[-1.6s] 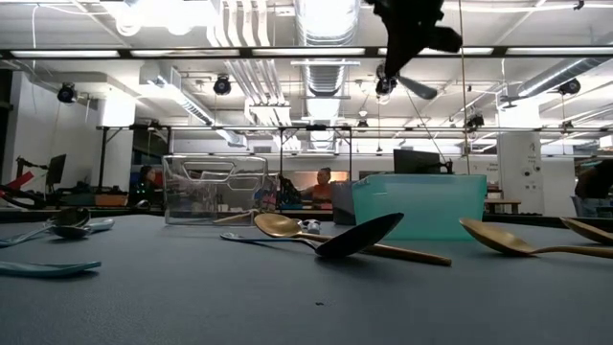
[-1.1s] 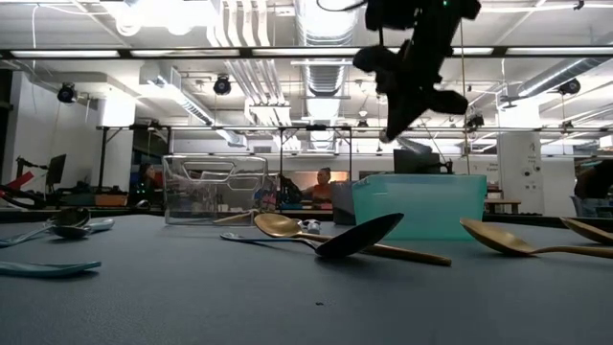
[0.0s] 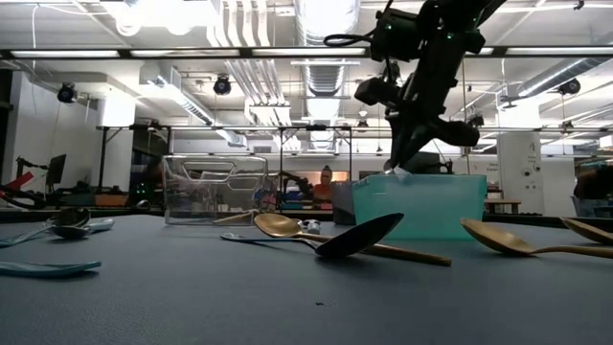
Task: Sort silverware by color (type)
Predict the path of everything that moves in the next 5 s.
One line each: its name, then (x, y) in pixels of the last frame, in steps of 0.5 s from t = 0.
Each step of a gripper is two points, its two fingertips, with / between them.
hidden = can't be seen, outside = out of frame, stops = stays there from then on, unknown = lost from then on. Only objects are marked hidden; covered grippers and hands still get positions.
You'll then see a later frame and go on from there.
robot's left gripper: outside outside outside outside outside outside outside (178, 9)/(187, 1) (177, 42)/(190, 30) (112, 78)/(129, 71) (67, 117)/(81, 113)
robot's right gripper: (393, 169)/(393, 169) (386, 167)/(387, 167) (388, 174)/(388, 174) (389, 175)/(389, 175) (388, 175)/(390, 176) (383, 172)/(395, 178) (358, 136)/(368, 142) (354, 100)/(362, 106) (356, 83)/(362, 89) (379, 91)/(384, 95) (365, 79)/(369, 84)

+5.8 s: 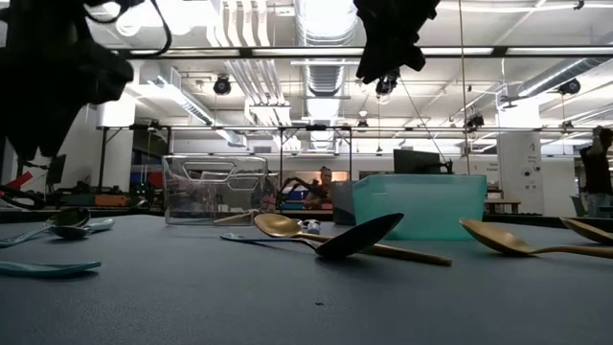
spoon with teal-blue handle: (44, 227) (44, 227) (44, 227) (46, 228) (48, 229) (48, 229) (56, 224) (141, 116) (211, 44) (246, 30) (274, 29)
spoon with pale grey handle: (82, 229) (82, 229) (82, 229) (84, 229) (84, 229) (84, 229) (110, 230) stops
robot's left gripper: (26, 158)/(46, 156) (16, 208)/(48, 205) (29, 230)/(60, 229) (39, 235)/(61, 236) (43, 235)/(57, 235) (38, 234)/(52, 235) (30, 231)/(30, 231) (148, 122)/(148, 122) (232, 25)/(232, 25) (251, 23)/(251, 23) (288, 12)/(288, 12)
robot's right gripper: (358, 79)/(363, 83) (358, 79)/(363, 83) (358, 80)/(363, 84) (358, 80)/(363, 84) (358, 80)/(363, 84) (358, 80)/(363, 84) (358, 80)/(363, 84) (345, 68)/(350, 74) (305, 12)/(307, 22) outside/(300, 1) outside

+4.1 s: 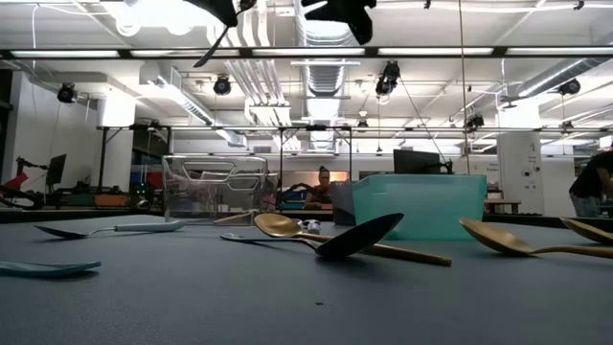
spoon with teal-blue handle: (223, 32) (251, 30) (280, 29) (283, 23) (301, 27) (343, 36) (361, 39) (359, 38) (356, 36) (355, 32) (356, 20)
robot's left gripper: (233, 26)/(233, 26) (258, 19)/(258, 19) (291, 10)/(291, 10) (296, 6)/(296, 6) (293, 6)/(300, 1) outside outside outside outside outside outside
robot's right gripper: (302, 5)/(304, 15) outside/(300, 1) outside outside outside (333, 19)/(333, 19) (329, 11)/(329, 12) (329, 11)/(329, 12) (327, 9)/(327, 10) (324, 6)/(324, 7) (324, 3)/(324, 8)

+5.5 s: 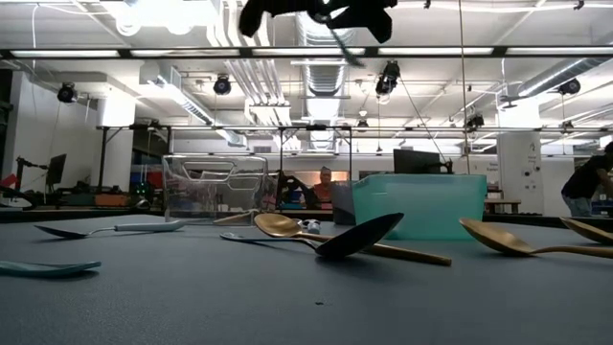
spoon with teal-blue handle: (335, 36) (336, 34) (336, 32) (337, 33) (346, 38) (359, 51) (362, 78) (362, 112) (378, 142) (379, 161) (374, 174)
robot's left gripper: (320, 4)/(320, 4) (291, 26)/(291, 26) (304, 9)/(304, 9) (308, 6)/(308, 6) (306, 9)/(310, 5) outside outside outside outside outside outside
robot's right gripper: (324, 15)/(327, 28) (327, 26)/(334, 38) (312, 24)/(320, 37) (315, 34)/(316, 36) (324, 43)/(324, 44) (352, 66)/(352, 66) (326, 76)/(326, 76) (354, 124)/(354, 124) (378, 155)/(378, 155) (367, 166)/(367, 166) (371, 188)/(371, 188)

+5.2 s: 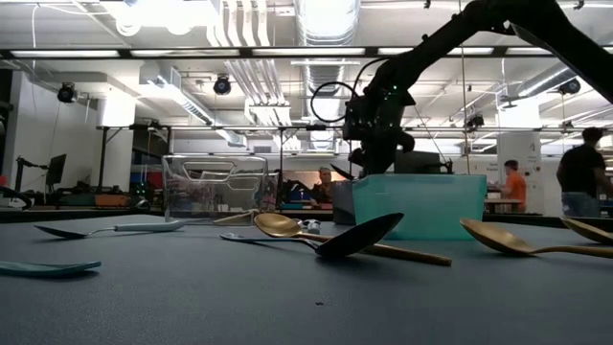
robot's left gripper: outside outside outside outside outside outside outside (214, 12)/(226, 8) (214, 35)/(225, 27) (205, 51)/(215, 45) (222, 36)/(233, 26)
robot's right gripper: (365, 188)/(365, 188) (365, 193)/(365, 193) (373, 201)/(373, 201) (372, 201)/(372, 201) (372, 210)/(371, 210) (368, 211)/(367, 211) (365, 197)/(362, 197) (354, 140)/(355, 141) (347, 83)/(349, 86) (358, 51)/(361, 55) (425, 29)/(428, 36)

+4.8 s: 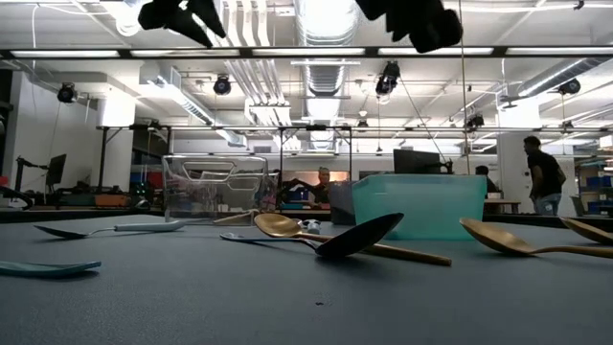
gold spoon: (536, 244) (536, 244) (536, 244) (536, 244) (536, 244) (536, 244) (518, 172) (487, 105) (404, 57) (367, 35) (364, 32)
robot's left gripper: (212, 46)/(223, 38) (233, 17)/(244, 2) outside outside outside outside outside outside outside outside outside
robot's right gripper: (394, 33)/(397, 38) (496, 38)/(499, 45) (595, 81)/(598, 86) outside (604, 225)/outside (591, 272)/(601, 274) (589, 261)/(589, 261) (429, 77)/(429, 77) (369, 28)/(369, 28) (359, 13)/(360, 13) (357, 5)/(357, 5)

